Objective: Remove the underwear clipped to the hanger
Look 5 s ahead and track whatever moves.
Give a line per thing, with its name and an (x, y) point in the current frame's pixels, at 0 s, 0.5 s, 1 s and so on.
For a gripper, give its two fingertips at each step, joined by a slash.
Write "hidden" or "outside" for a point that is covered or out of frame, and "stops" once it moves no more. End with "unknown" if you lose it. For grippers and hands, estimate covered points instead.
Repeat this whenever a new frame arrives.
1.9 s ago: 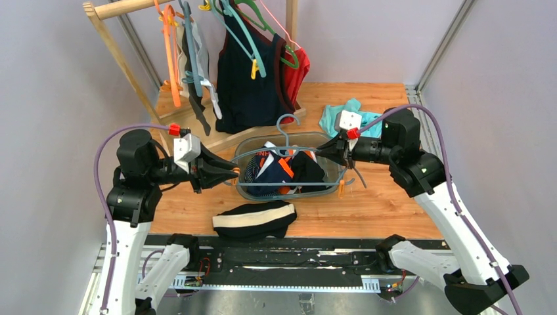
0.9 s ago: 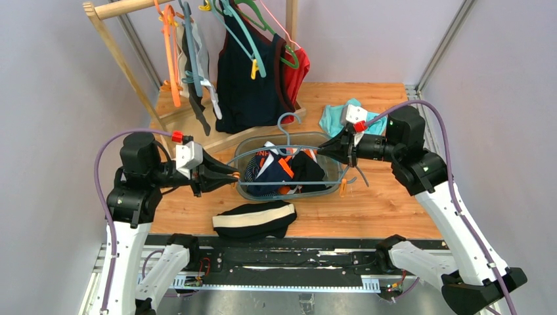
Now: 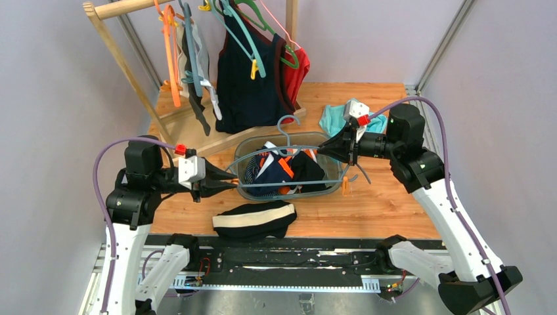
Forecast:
blue-grey clip hanger: (291, 161) (291, 160) (289, 165) (283, 169) (261, 168) (238, 167) (212, 154) (178, 116) (144, 79) (127, 53) (142, 48)
robot's left gripper: (237, 178)/(238, 184) (236, 169)/(238, 197) (226, 150)/(237, 179) (240, 159)/(247, 170) (245, 175)/(245, 176) (223, 173)/(224, 174) (172, 184)/(174, 185) (132, 192)/(134, 193) (109, 140)/(112, 141) (97, 83)/(99, 84) (106, 57)/(108, 57)
robot's right gripper: (318, 149)/(318, 147) (318, 148)/(318, 146) (316, 151)/(316, 148) (314, 153)/(314, 151) (312, 149)/(312, 147) (308, 154)/(310, 137) stops

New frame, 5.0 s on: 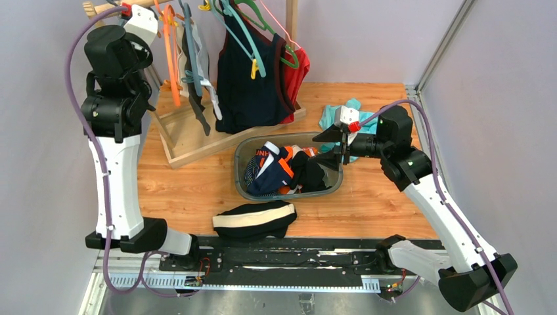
black underwear with cream waistband: (255, 220) (255, 220) (255, 220) (255, 220) (255, 220) (255, 220) (255, 220) (255, 220) (251, 217) (250, 190) (261, 170)
robot's left gripper: (106, 56)/(108, 57) (116, 65)/(118, 65) (118, 73)/(122, 74) (98, 74)/(122, 79) (136, 122)/(168, 135) (195, 177)/(208, 199) (218, 201)/(221, 224) (222, 214)/(223, 226) (223, 206)/(223, 207) (237, 170)/(237, 171) (252, 139)/(252, 139)
robot's right gripper: (309, 158)/(312, 140) (309, 158)/(312, 140) (309, 159)/(312, 141) (309, 160)/(312, 142) (304, 166)/(306, 148) (300, 172)/(302, 154) (301, 171)/(303, 154) (302, 171)/(303, 154) (302, 171)/(304, 154) (305, 165)/(309, 148) (316, 148)/(324, 133)

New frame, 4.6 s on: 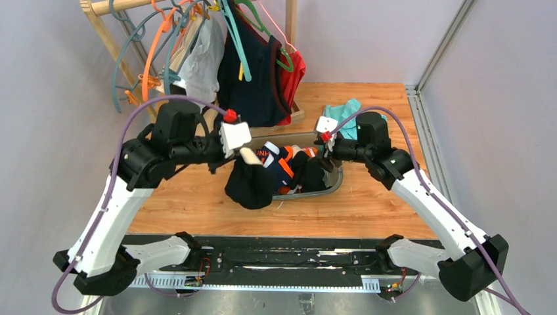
black underwear with cream waistband: (250, 180) (266, 166) (271, 171) stops
robot's left gripper: (244, 154)/(244, 154) (250, 146)/(251, 147) (262, 173)/(263, 174) (257, 169)/(262, 180) (240, 142)/(253, 164) (196, 105)/(223, 122) (143, 74)/(179, 80) (130, 61)/(157, 63) (137, 49)/(157, 51) (147, 55)/(160, 56) (156, 61)/(160, 61)
robot's right gripper: (308, 159)/(314, 143) (317, 148)/(325, 133) (321, 147)/(329, 132) (321, 146)/(330, 131) (321, 148)/(328, 132) (320, 148)/(328, 133) (333, 135)/(344, 124) (339, 131)/(352, 120) (336, 133)/(348, 122) stops

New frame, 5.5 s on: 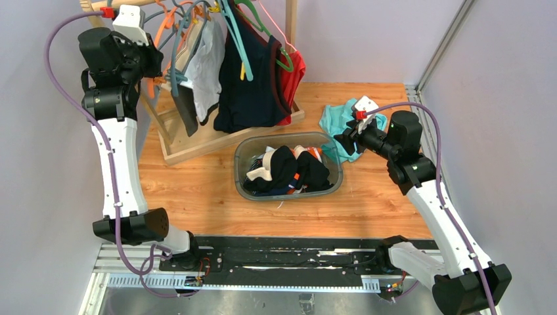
orange clip hanger: (165, 44) (166, 42) (159, 46) (155, 55) (154, 84) (157, 118) (174, 139) (200, 152) (236, 146) (260, 161) (266, 177)
grey underwear with beige waistband: (185, 80) (186, 77) (180, 83) (173, 96) (173, 128) (170, 160) (180, 181) (199, 189) (227, 186) (249, 201) (252, 211)
robot's left gripper: (158, 53)/(161, 53) (164, 48)/(167, 49) (148, 50)/(151, 50) (143, 66)/(147, 67) (143, 103)/(146, 104) (142, 136)/(146, 137) (156, 156)/(159, 157) (177, 165)/(180, 167) (200, 153)/(202, 156) (217, 165)/(218, 168) (228, 179)/(229, 182)
robot's right gripper: (335, 135)/(346, 123) (335, 135)/(346, 123) (334, 135)/(346, 123) (334, 135)/(345, 124) (334, 136)/(345, 124) (333, 136)/(344, 124) (333, 137)/(343, 125) (332, 137)/(343, 125) (331, 138)/(342, 126) (336, 135)/(347, 123) (328, 145)/(336, 133)

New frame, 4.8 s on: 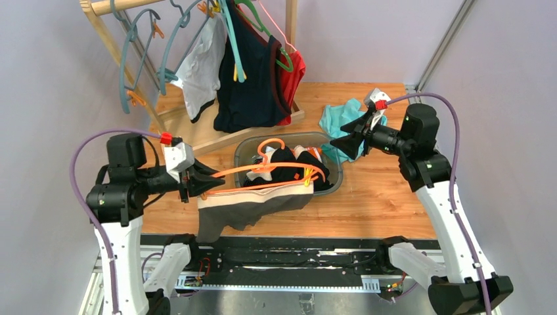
orange clip hanger: (262, 173) (271, 183) (273, 181) (273, 181) (273, 182) (272, 182) (273, 181) (274, 181) (276, 178) stops
grey underwear with beige waistband: (250, 208) (254, 215) (262, 209) (262, 209) (262, 208) (262, 208) (249, 208) (236, 207) stops
robot's left gripper: (225, 176)/(226, 179) (235, 181)/(235, 184) (239, 176)/(239, 179) (239, 175)/(239, 178) (240, 177)/(240, 180) (240, 178)/(240, 181) (240, 173)/(240, 176) (240, 175)/(240, 178) (241, 173)/(241, 176) stops
robot's right gripper: (331, 140)/(340, 128) (322, 163)/(327, 151) (318, 176)/(320, 167) (318, 182)/(318, 175) (317, 184)/(317, 180) (317, 183)/(317, 180) (318, 179)/(317, 174) (321, 168)/(323, 156) (316, 179)/(316, 162) (306, 184)/(306, 174) (305, 179)/(305, 177)

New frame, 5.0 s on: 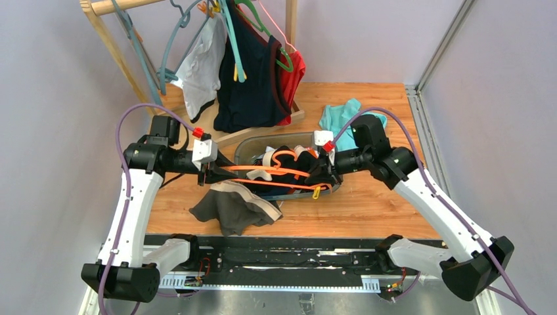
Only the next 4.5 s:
orange clip hanger: (278, 174) (283, 177) (287, 182) (285, 181) (284, 181) (284, 181) (284, 180) (283, 177) (281, 168) (285, 169)
grey underwear with beige waistband: (235, 206) (244, 207) stops
robot's left gripper: (239, 169)/(239, 176) (237, 154)/(237, 184) (235, 154)/(239, 171) (229, 155)/(241, 166) (235, 166)/(244, 173) (239, 172)/(245, 177) stops
robot's right gripper: (305, 178)/(305, 177) (319, 180)/(319, 178) (326, 183)/(326, 181) (325, 181)/(324, 179) (324, 181)/(324, 179) (323, 180)/(323, 178) (323, 179)/(323, 177) (321, 174)/(321, 172) (320, 161)/(320, 159) (321, 157)/(322, 155)

